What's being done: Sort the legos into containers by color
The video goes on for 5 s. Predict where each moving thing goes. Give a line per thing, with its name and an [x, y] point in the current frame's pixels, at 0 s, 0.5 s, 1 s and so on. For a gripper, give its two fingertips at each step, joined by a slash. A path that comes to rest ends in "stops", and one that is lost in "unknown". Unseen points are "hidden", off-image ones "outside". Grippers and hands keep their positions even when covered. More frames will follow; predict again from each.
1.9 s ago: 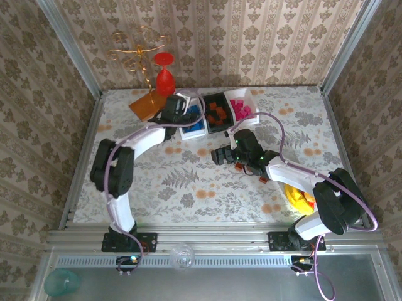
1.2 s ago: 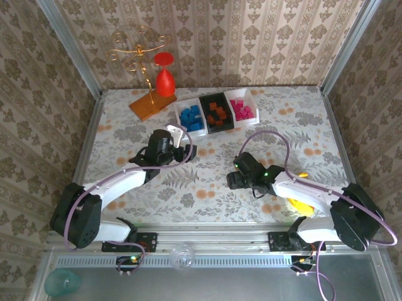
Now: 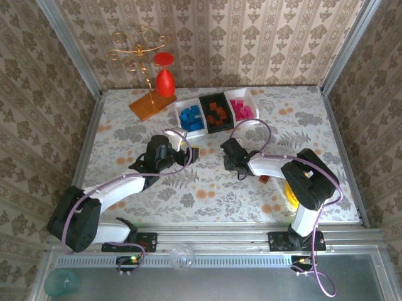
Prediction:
brown lego brick: hidden [251, 167] [251, 167] [251, 167] [251, 167] [251, 167] [249, 168] hidden hidden [215, 117] [215, 117]
robot's left gripper: [184, 142]/[198, 148] [184, 142]/[198, 148] [183, 144]/[197, 150] [179, 143]/[194, 148] [196, 148]/[209, 156] [209, 156]/[219, 167] [209, 155]/[219, 167] [209, 154]/[219, 165] [195, 146]/[209, 155] [186, 143]/[202, 151] [186, 142]/[202, 150]
robot's right gripper: [229, 161]/[237, 160] [225, 148]/[231, 148] [218, 112]/[225, 113] [214, 111]/[224, 112] [227, 124]/[241, 124] [242, 158]/[261, 157] [243, 165]/[252, 164] [236, 163]/[242, 162] [213, 115]/[219, 115] [212, 102]/[221, 102] [215, 105]/[228, 105]

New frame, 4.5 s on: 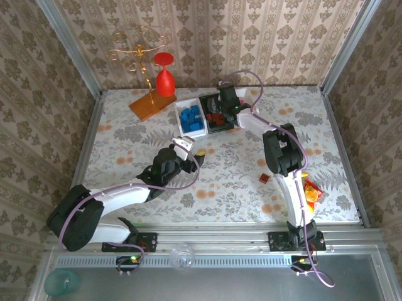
brown lego brick: [264, 179] [264, 179] [264, 179] [264, 179] hidden hidden hidden hidden [214, 111] stops
robot's left gripper: [186, 143]/[202, 151] [186, 142]/[202, 150] [202, 152]/[213, 164] [214, 161]/[221, 174] [218, 162]/[224, 176] [218, 162]/[224, 175] [214, 156]/[222, 169] [191, 145]/[207, 156] [184, 142]/[201, 152] [172, 141]/[193, 150] [138, 138]/[162, 139]
robot's right gripper: [212, 102]/[221, 102] [216, 105]/[229, 105] [242, 142]/[261, 141] [255, 168]/[273, 170] [256, 176]/[272, 180] [257, 176]/[266, 178] [236, 149]/[242, 150] [218, 118]/[225, 119] [212, 100]/[222, 102] [223, 100]/[244, 99] [271, 128]/[295, 127]

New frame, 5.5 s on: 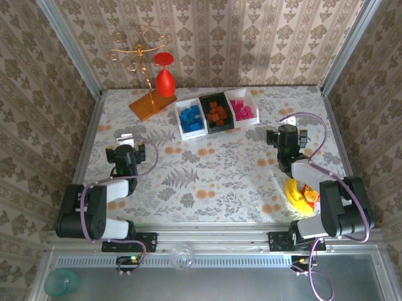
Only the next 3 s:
robot's right gripper: [275, 130]/[299, 131] [273, 139]/[296, 139] [270, 141]/[292, 142] stops

